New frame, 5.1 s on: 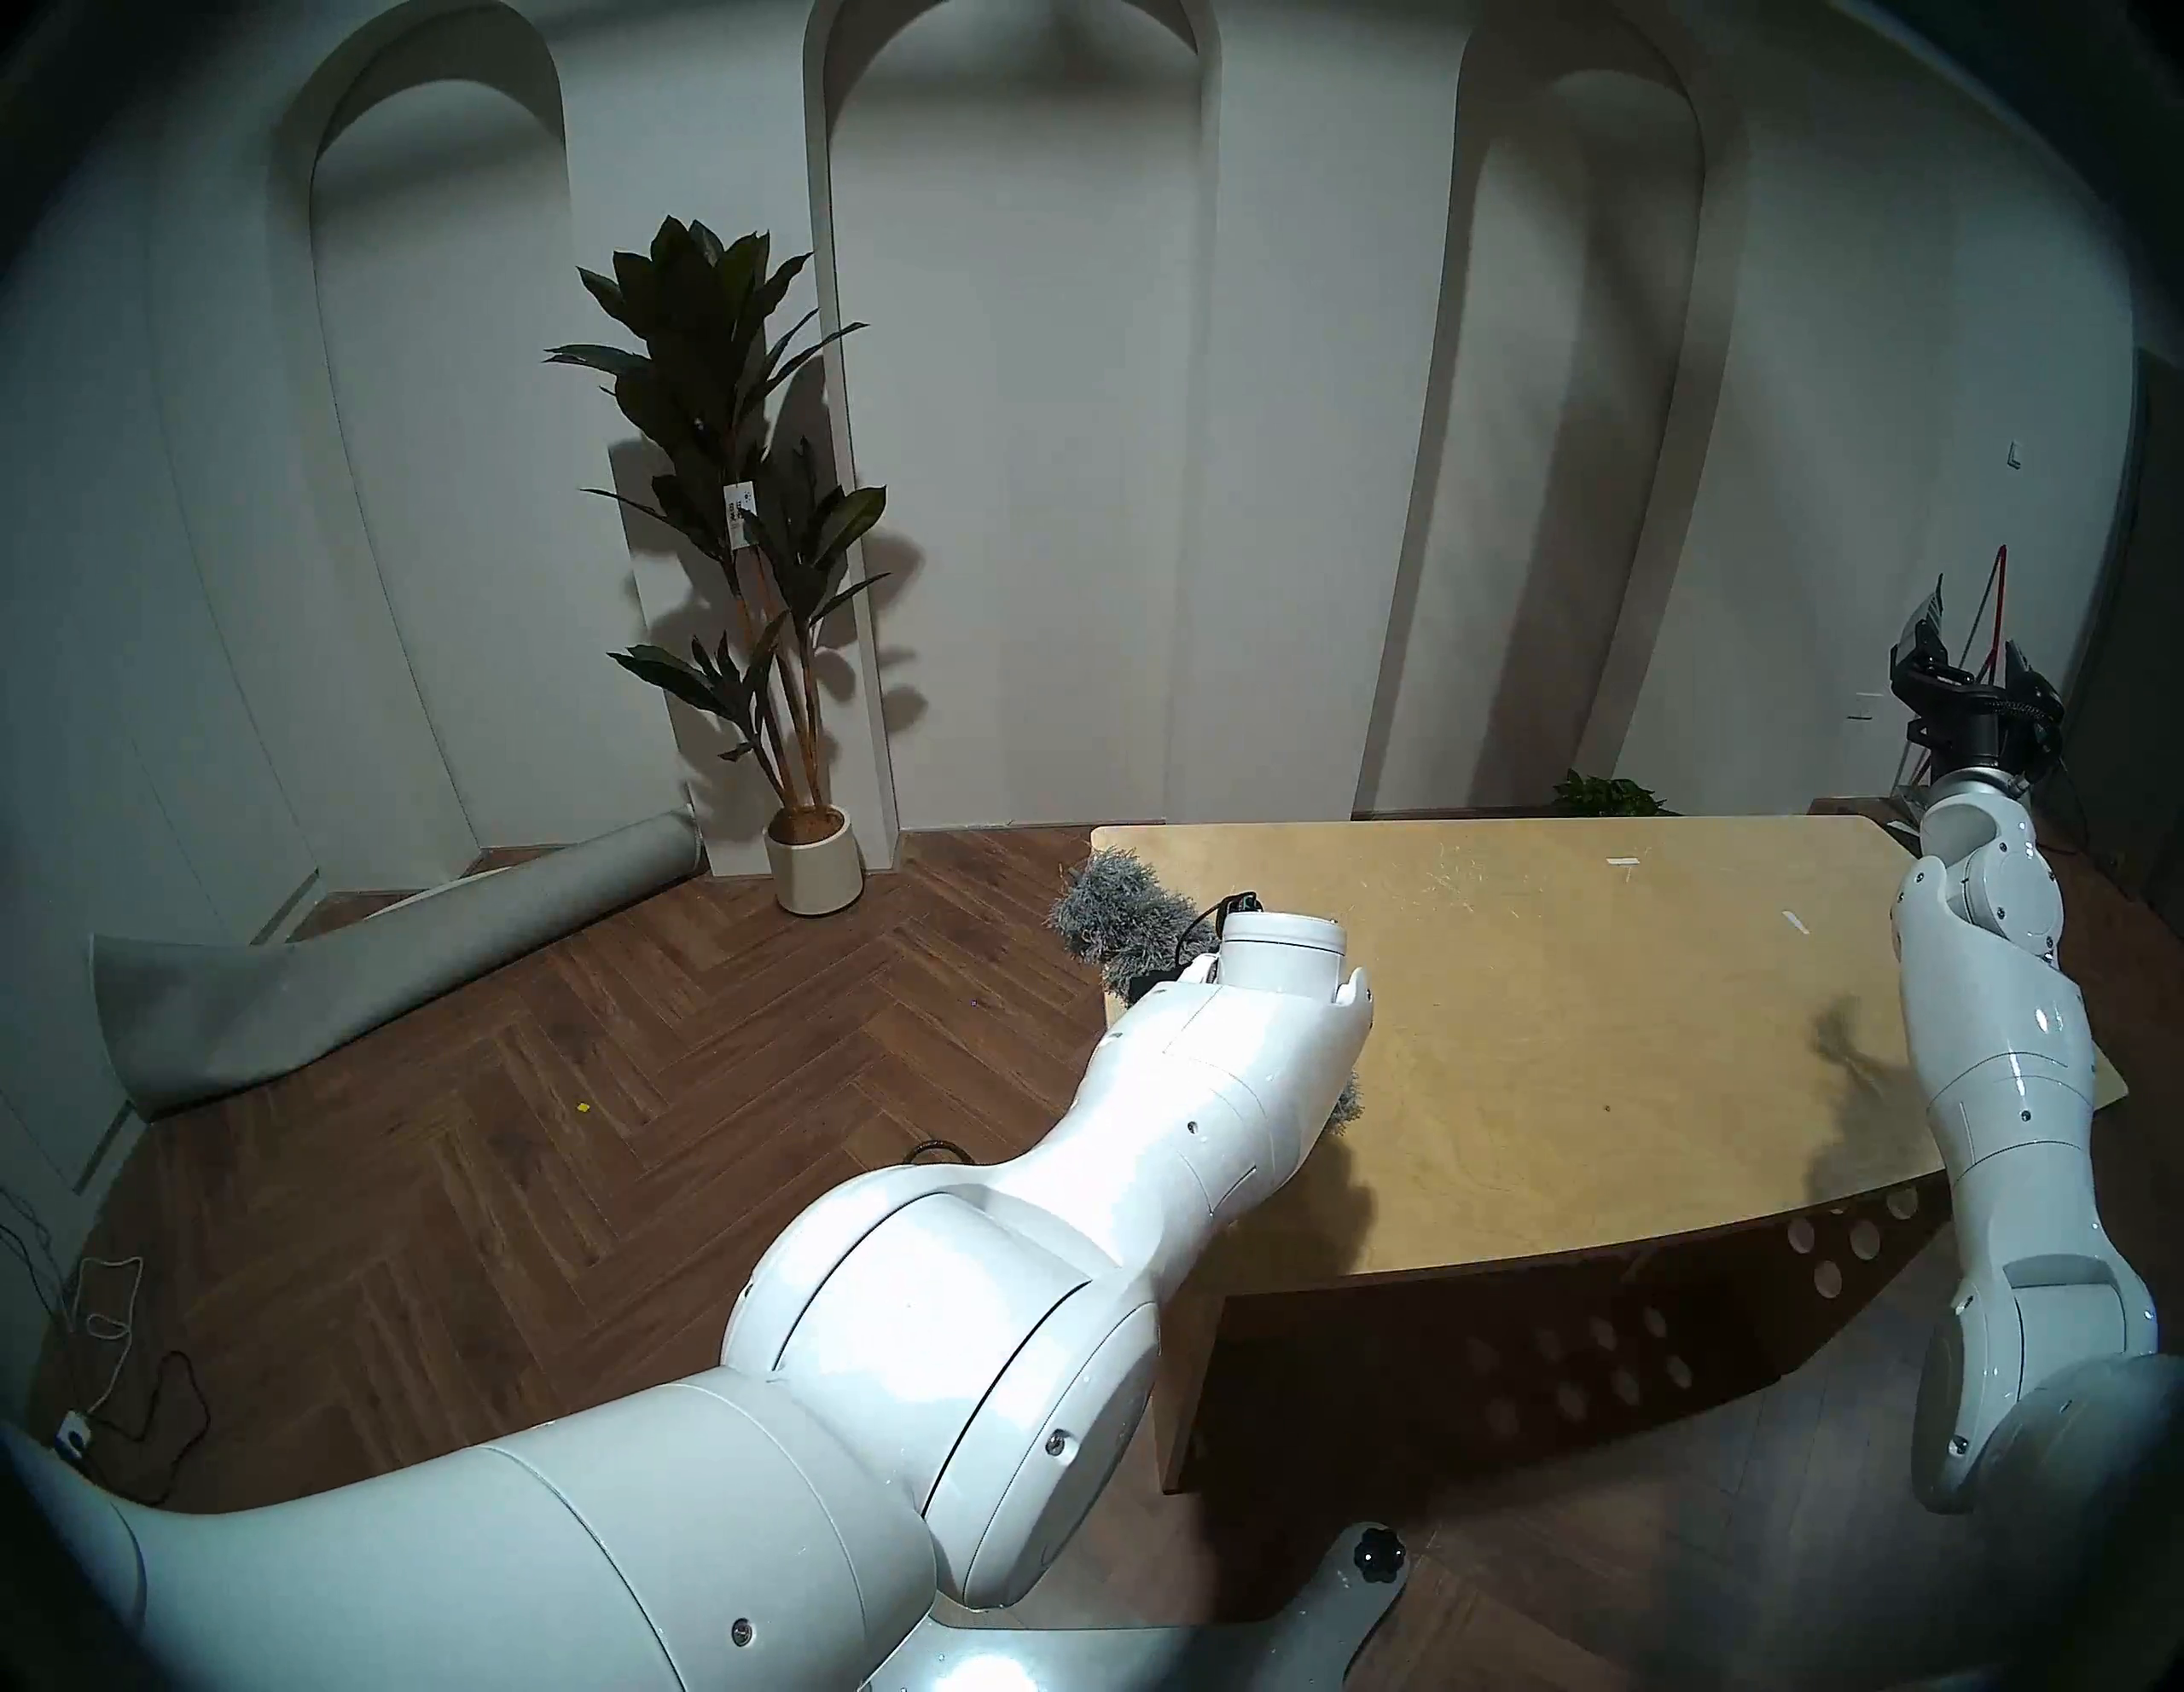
gray fluffy duster: (1205, 993) (1194, 999) (1191, 996) (1081, 980) (972, 965) (812, 982) (776, 1060) (802, 1135) (870, 1206) (897, 1248) (895, 1271)
robot's left gripper: (1172, 996)/(1231, 1004) (1196, 1012)/(1199, 1012) (1188, 1004)/(1191, 1004) (1139, 991)/(1142, 991) (997, 965)/(999, 964) (813, 981)/(815, 980) (756, 1074)/(759, 1073) (787, 1116)/(789, 1115) (853, 1187)/(855, 1186) (881, 1239)/(884, 1238) (838, 1247)/(840, 1246)
robot's right gripper: (1999, 645)/(1938, 597) (1997, 648)/(1936, 601) (1992, 644)/(1930, 598) (1946, 630)/(1872, 590) (1856, 604)/(1773, 573) (1768, 581)/(1681, 555) (1715, 566)/(1626, 543) (1709, 554)/(1618, 529) (1726, 541)/(1631, 514) (1763, 542)/(1664, 512) (1796, 550)/(1698, 517)

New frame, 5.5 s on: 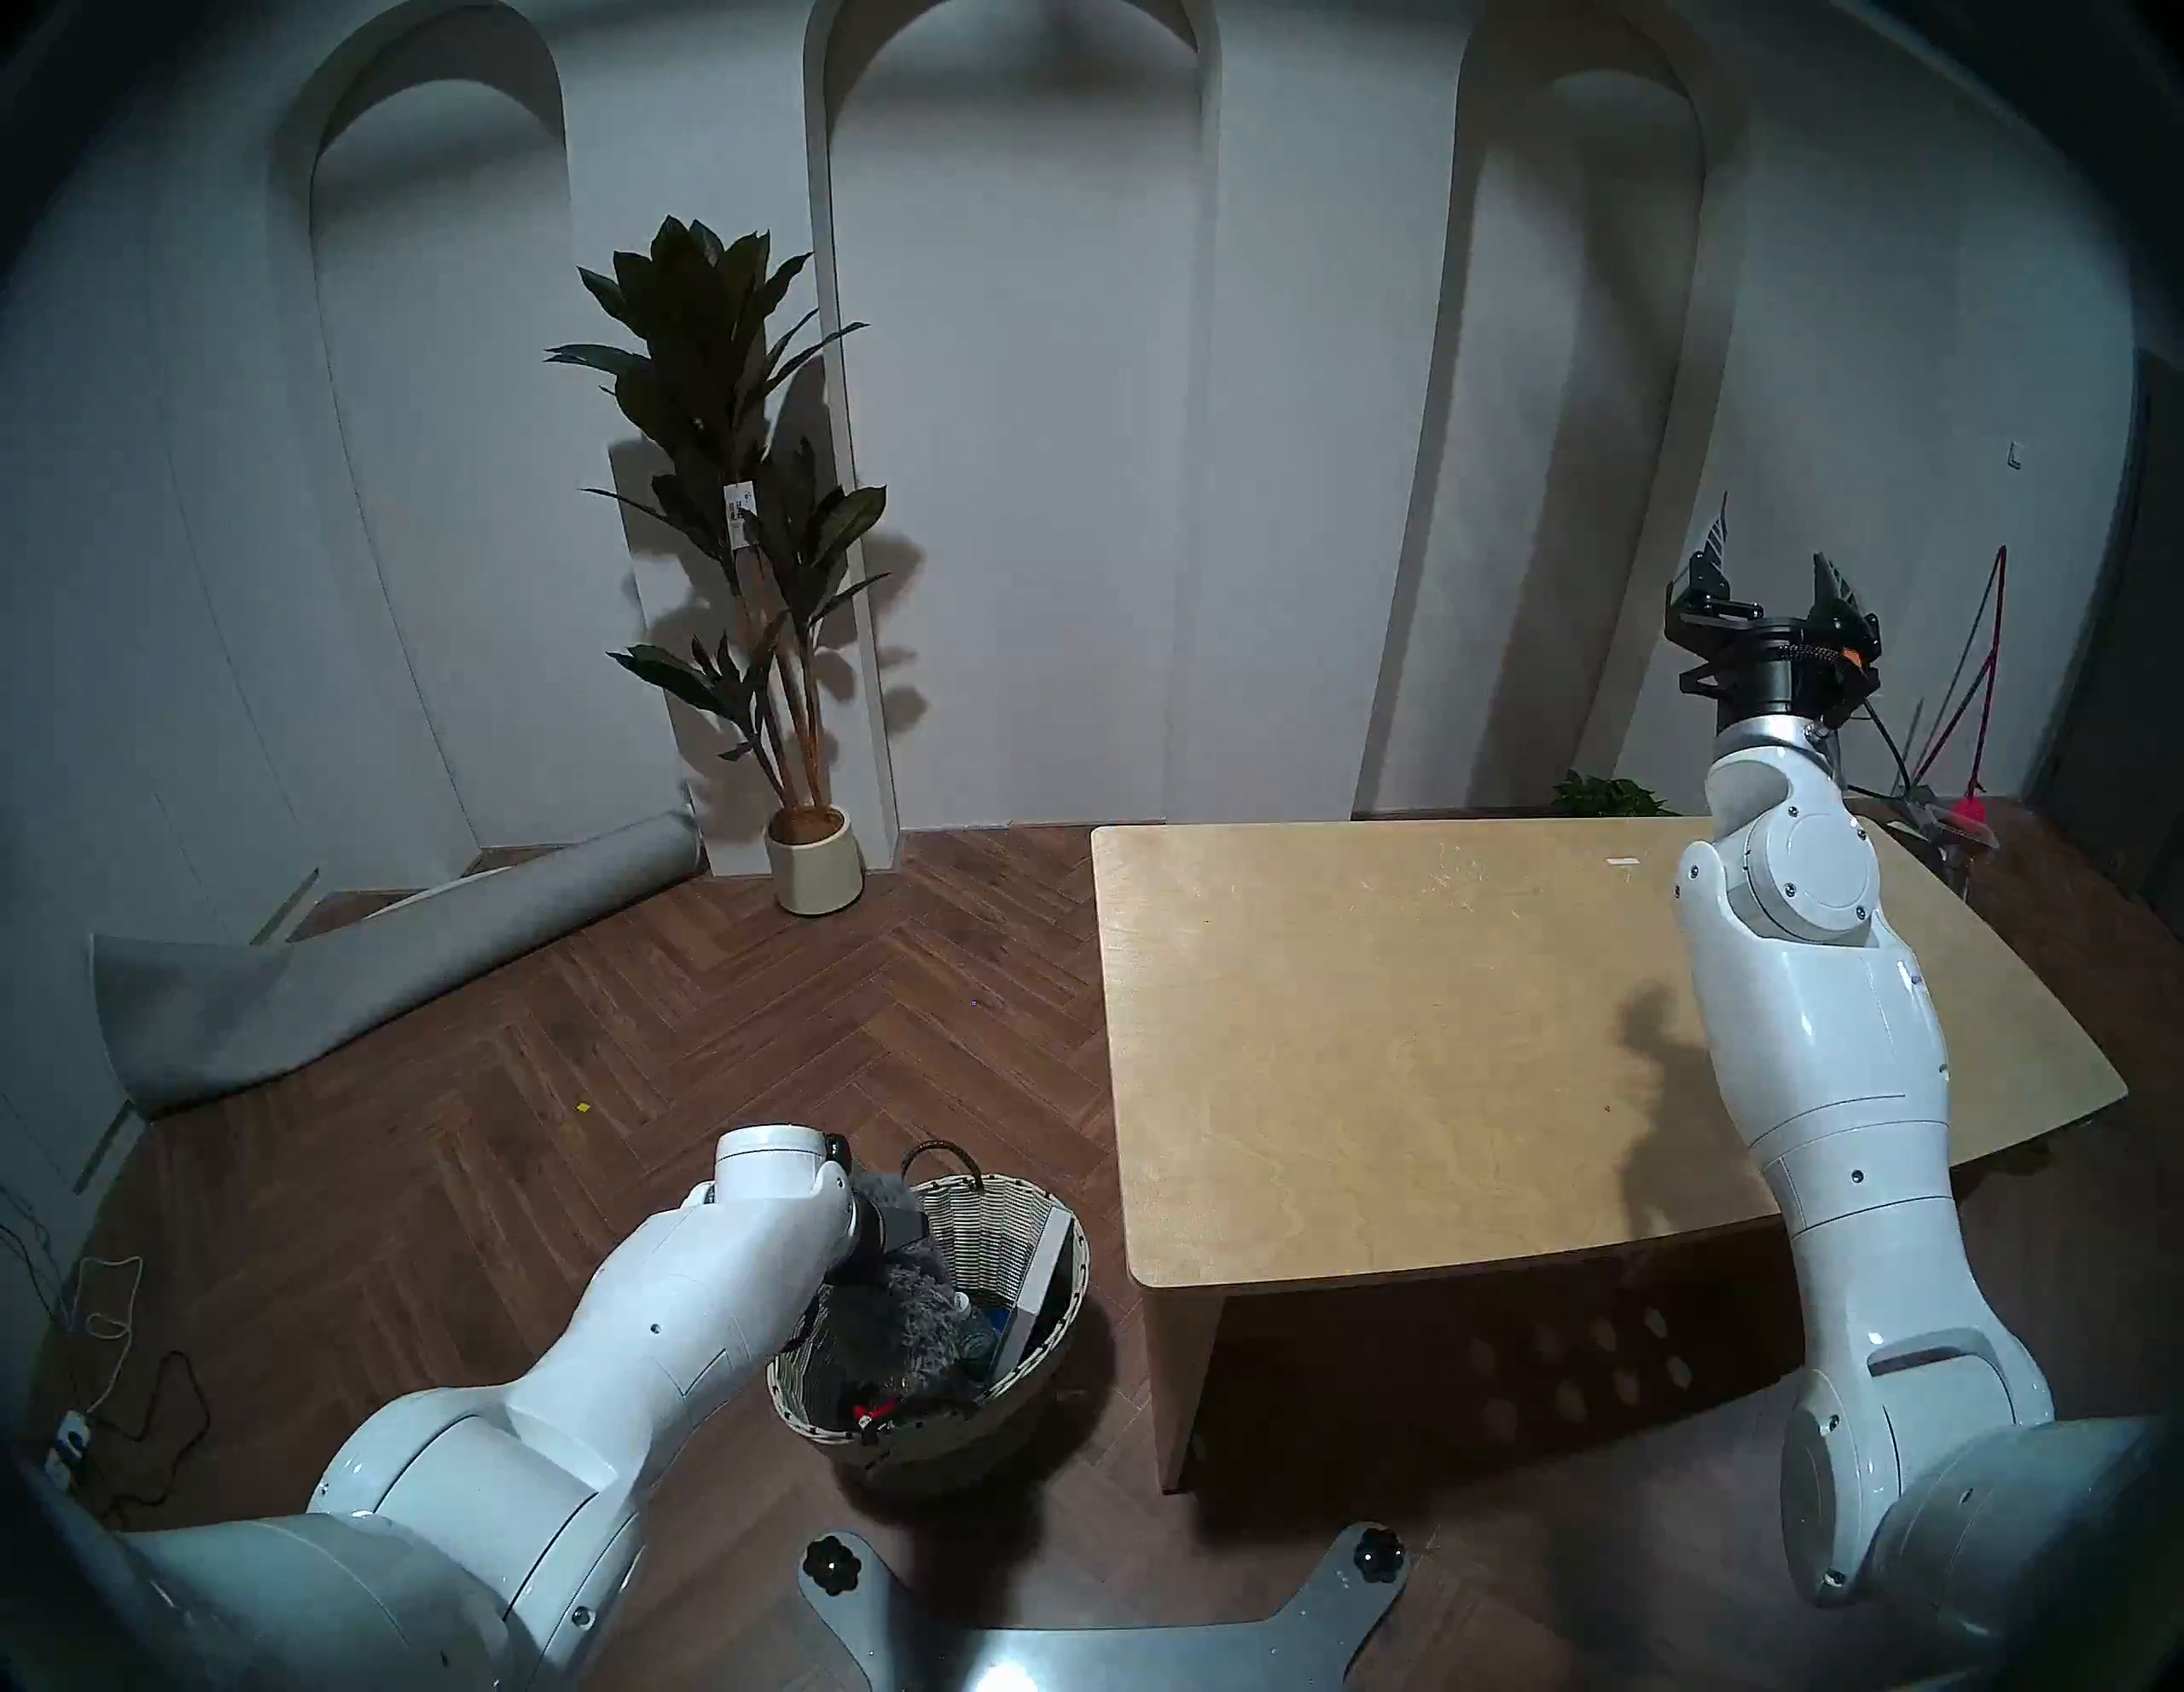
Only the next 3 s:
gray fluffy duster: (894, 1293) (908, 1382) stops
robot's left gripper: (856, 1251)/(887, 1247) (829, 1215)/(907, 1211) (773, 1048)/(852, 1050) (648, 857)/(735, 859) (604, 759)/(700, 759) (636, 768)/(738, 773) (649, 810)/(743, 811)
robot's right gripper: (1822, 554)/(1723, 519) (1817, 567)/(1718, 534) (1762, 573)/(1660, 547) (1631, 644)/(1531, 631) (1547, 704)/(1449, 695) (1509, 744)/(1412, 740) (1514, 768)/(1422, 764)

